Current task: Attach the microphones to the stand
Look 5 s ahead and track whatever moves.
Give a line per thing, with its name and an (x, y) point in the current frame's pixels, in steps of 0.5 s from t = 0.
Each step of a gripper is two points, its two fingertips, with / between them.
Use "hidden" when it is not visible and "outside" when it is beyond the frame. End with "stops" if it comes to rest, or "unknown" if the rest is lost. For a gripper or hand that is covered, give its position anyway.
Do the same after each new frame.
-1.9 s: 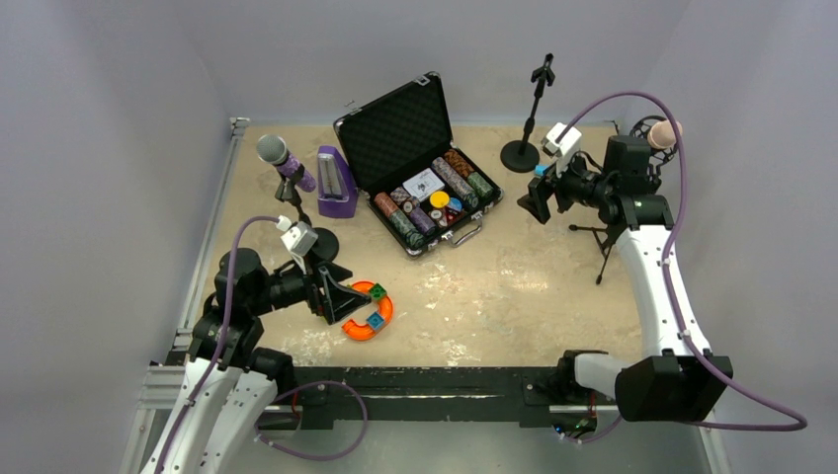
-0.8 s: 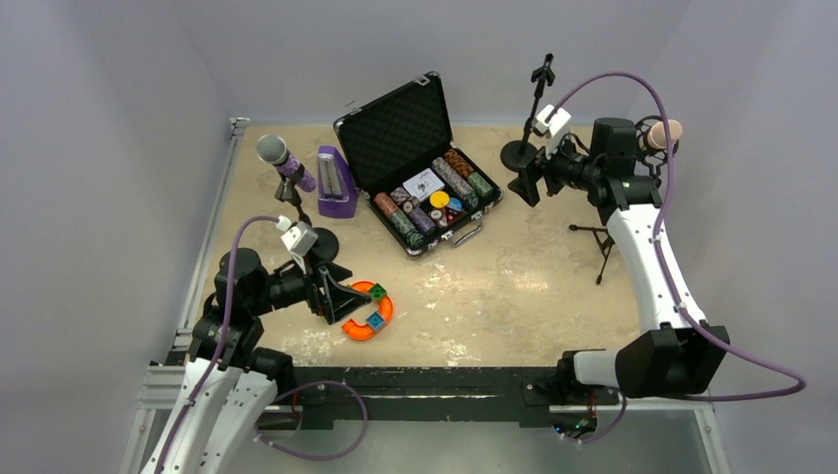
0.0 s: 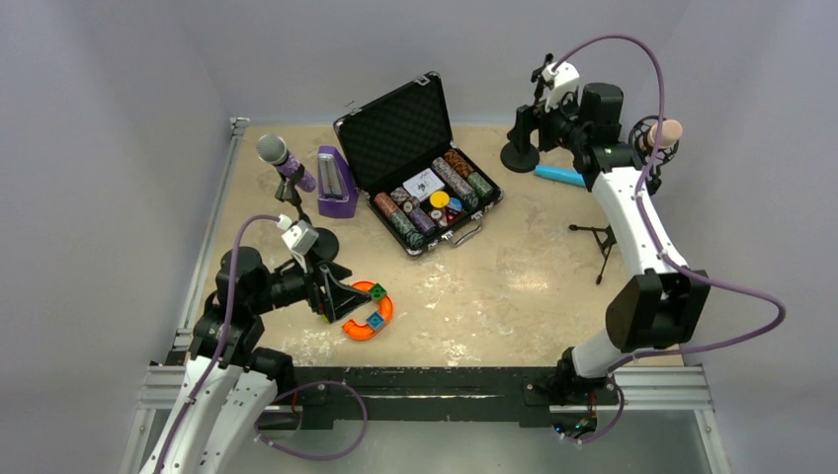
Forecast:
black round-base microphone stand: (528, 118) (528, 118) (528, 118) (527, 119) (529, 121) (512, 164) (480, 237) (469, 272) (470, 282) (477, 292) (479, 298)
robot's right gripper: (510, 135)/(542, 120) (517, 98)/(551, 96) (517, 100)/(544, 97) (529, 89)/(539, 87) (533, 97)/(542, 95) (524, 125)/(534, 119) (474, 225)/(478, 217) (456, 248)/(459, 238) (455, 263)/(457, 253) (462, 276)/(463, 265) (470, 289)/(471, 274)

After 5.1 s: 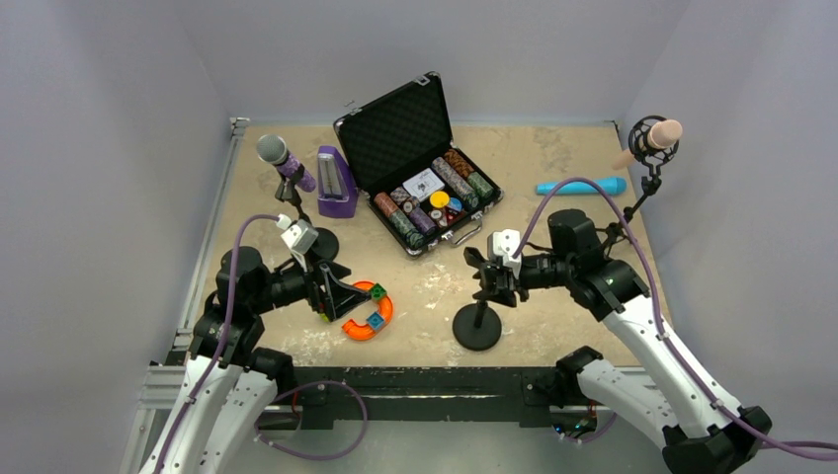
robot's left gripper: (351, 271)/(370, 293) (351, 271)/(370, 293) (351, 271)/(370, 292) (351, 270)/(370, 292) (351, 270)/(370, 292) (351, 270)/(370, 292) (351, 270)/(370, 292) (355, 271)/(373, 291) (385, 288)/(401, 311) (405, 296)/(421, 325) (423, 298)/(438, 334)
robot's right gripper: (474, 295)/(474, 277) (486, 313)/(485, 276) (500, 312)/(503, 270) (509, 309)/(516, 267) (511, 310)/(519, 269) (513, 299)/(524, 260) (513, 295)/(525, 258) (513, 291)/(526, 255) stops

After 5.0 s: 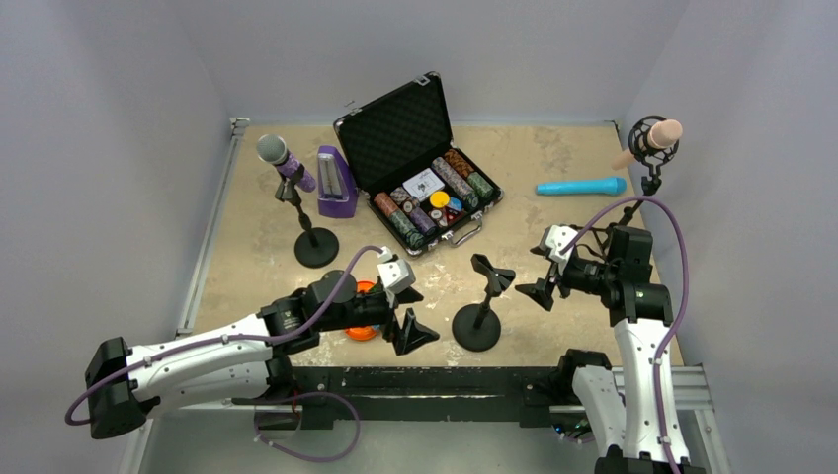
robot's left gripper: (423, 298)/(438, 334) (434, 299)/(447, 338) (441, 299)/(453, 341) (445, 300)/(456, 342) (447, 302)/(459, 343) (451, 303)/(462, 344) (456, 301)/(468, 342) (459, 301)/(471, 342) (463, 300)/(475, 340) (467, 299)/(479, 340) (477, 289)/(491, 328)

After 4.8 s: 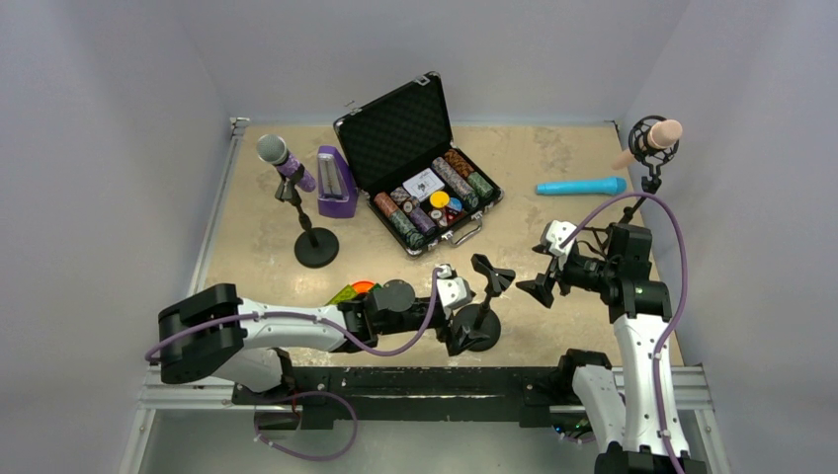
black round-base microphone stand: (483, 302) (483, 302) (476, 299) (447, 284) (425, 268) stops
robot's left gripper: (476, 294)/(489, 334) (479, 279)/(495, 310) (490, 285)/(496, 298) (472, 279)/(473, 281) (430, 248)/(432, 249) (413, 241)/(438, 255) (378, 260)/(409, 289) (333, 255)/(366, 287) (320, 258)/(353, 290) stops
robot's right gripper: (517, 283)/(533, 249) (517, 283)/(533, 250) (517, 283)/(533, 250) (517, 283)/(533, 250) (517, 283)/(533, 250) (517, 282)/(532, 249) (518, 279)/(533, 244) (515, 225)/(526, 187) (539, 210)/(537, 177) (562, 198)/(560, 169) (561, 199)/(559, 176)

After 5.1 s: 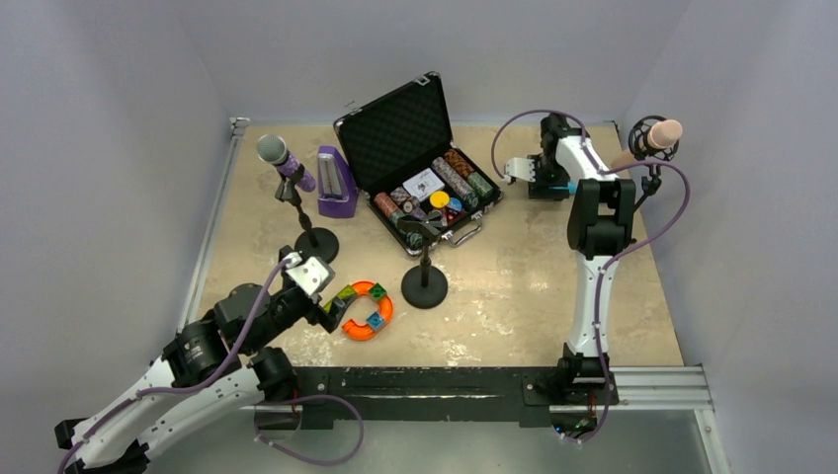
blue microphone: (581, 187) (581, 187) (567, 164) (536, 172) (514, 233) (503, 284) (507, 273) stops
robot's left gripper: (324, 259)/(356, 292) (324, 259)/(356, 292) (326, 261)/(357, 294) (326, 262)/(357, 296) (334, 270)/(362, 301) (345, 271)/(369, 302) (369, 231)/(393, 268) (407, 224)/(427, 261) (410, 226)/(427, 264) (415, 224)/(432, 262) (426, 228)/(442, 264)
robot's right gripper: (561, 199)/(559, 176) (558, 195)/(556, 184) (541, 170)/(542, 157) (521, 162)/(526, 147) (505, 237)/(507, 219) (499, 279)/(500, 263) (507, 264)/(507, 247) (513, 257)/(511, 239) stops

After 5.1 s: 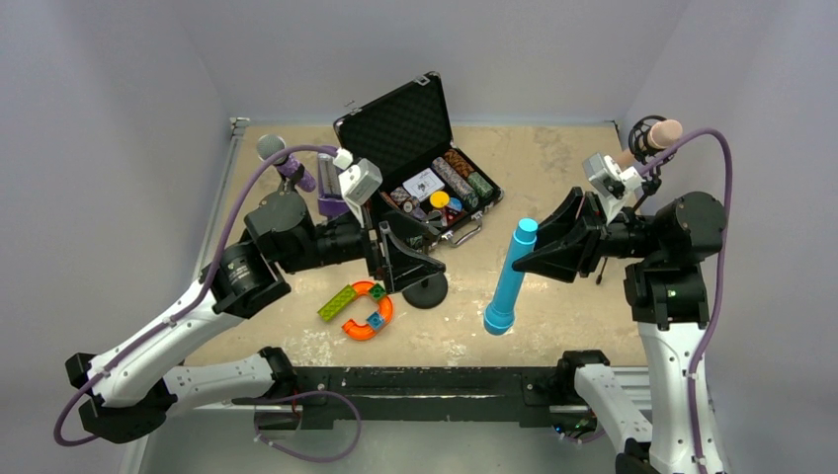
blue microphone: (511, 276) (511, 273) (511, 266) (508, 247) (491, 228) (434, 246) (387, 327) (388, 360) (398, 360) (401, 365) (414, 382)
robot's left gripper: (428, 229)/(444, 264) (450, 224)/(466, 257) (485, 219)/(499, 247) (499, 229)/(502, 259) (508, 245)/(511, 253) (436, 263)/(439, 274) (383, 347)/(388, 357) (387, 378)/(392, 382) (398, 378)/(402, 380) (405, 375)/(408, 377) (398, 359)/(404, 367)
robot's right gripper: (514, 258)/(511, 243) (514, 255)/(512, 240) (515, 246)/(512, 232) (513, 217)/(510, 206) (510, 194)/(509, 187) (520, 239)/(522, 199) (513, 282)/(519, 229) (498, 336)/(480, 287) (462, 344)/(431, 306) (430, 353)/(410, 335) (435, 360)/(423, 350)

